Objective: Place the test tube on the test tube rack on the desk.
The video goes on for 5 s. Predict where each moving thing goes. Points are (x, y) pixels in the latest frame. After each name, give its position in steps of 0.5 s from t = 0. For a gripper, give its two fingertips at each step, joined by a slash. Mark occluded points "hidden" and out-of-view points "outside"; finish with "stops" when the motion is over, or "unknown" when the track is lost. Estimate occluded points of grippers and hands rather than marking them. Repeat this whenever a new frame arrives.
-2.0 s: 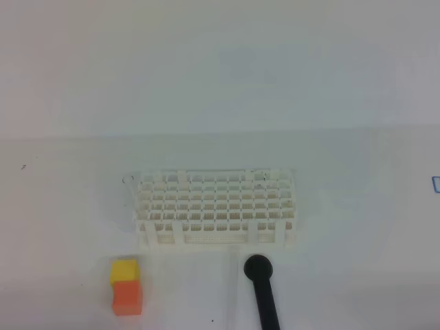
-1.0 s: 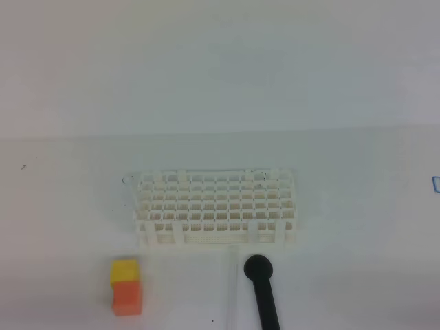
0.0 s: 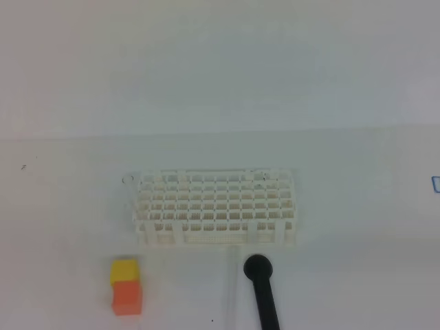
clear glass test tube: (232, 291) (232, 291) (232, 291) (232, 291) (232, 291) (232, 291) (232, 291) (232, 291) (232, 291) (232, 291) (216, 289)
left gripper: outside (69, 273)/(75, 285) (113, 274)/(122, 291) (167, 276)/(181, 298) (222, 278)/(240, 305) (229, 285)/(252, 305) (225, 293)/(252, 303) (220, 310)/(253, 313) (216, 313)/(243, 320) (210, 314)/(235, 324) (196, 315)/(213, 323)

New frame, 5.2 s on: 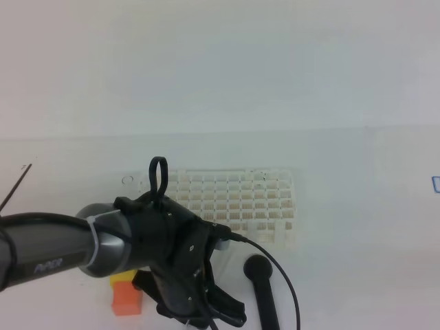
clear glass test tube: (209, 289) (203, 289) (203, 256) (150, 157) (61, 102) (47, 153) (60, 164) (63, 167) (65, 169) stops
left gripper: (191, 315)/(203, 323) (183, 318)/(197, 325) (183, 286)/(198, 292) (145, 204)/(163, 213) (81, 174)/(106, 186) (81, 208)/(108, 223) (89, 218)/(113, 232) (90, 222)/(115, 236) (91, 224)/(116, 238) (91, 225)/(116, 239) (85, 223)/(115, 239)
right gripper: outside outside outside outside outside (423, 198)/(429, 175) (184, 164)/(189, 148) (78, 137)/(117, 99) (12, 121)/(60, 78) (3, 124)/(27, 102) (0, 124)/(24, 101)

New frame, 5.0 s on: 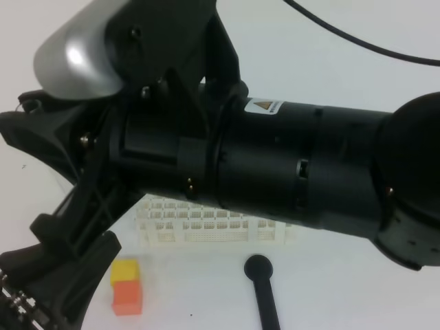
clear glass test tube: (64, 171) (107, 114) (144, 88) (171, 96) (201, 89) (204, 68) (231, 88) (208, 127) (166, 158) (158, 170) (154, 180)
left gripper: (85, 223)/(115, 239) (73, 272)/(89, 285) (61, 306)/(70, 316) (52, 322)/(60, 329) outside outside outside outside outside outside outside
right gripper: (0, 124)/(24, 101) (47, 51)/(76, 35) (90, 19)/(121, 7) (125, 31)/(154, 18) (161, 29)/(188, 16) (158, 7)/(183, 3) (193, 28)/(215, 16) (177, 77)/(195, 64) (139, 120)/(154, 110) (134, 135)/(149, 125) (131, 149)/(144, 139)

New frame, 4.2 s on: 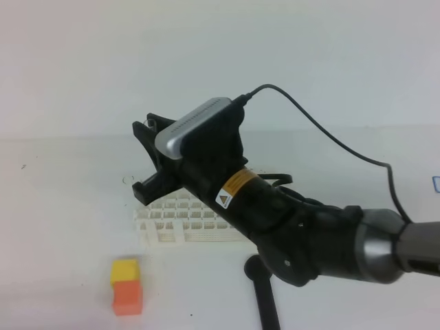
clear glass test tube: (161, 164) (156, 174) (152, 184) (150, 191) (151, 195) (152, 198) stops
white test tube rack: (216, 206) (216, 206) (216, 206) (216, 204) (216, 203) (215, 202) (214, 200) (211, 196) stops
right gripper: (136, 126)/(151, 117) (133, 140)/(147, 131) (130, 154)/(143, 145) (130, 163)/(143, 155) (133, 168)/(145, 160) (133, 171)/(146, 163) (133, 173)/(146, 165) (134, 175)/(147, 166) (135, 173)/(154, 161) (146, 131)/(179, 121) (251, 122)/(329, 125)

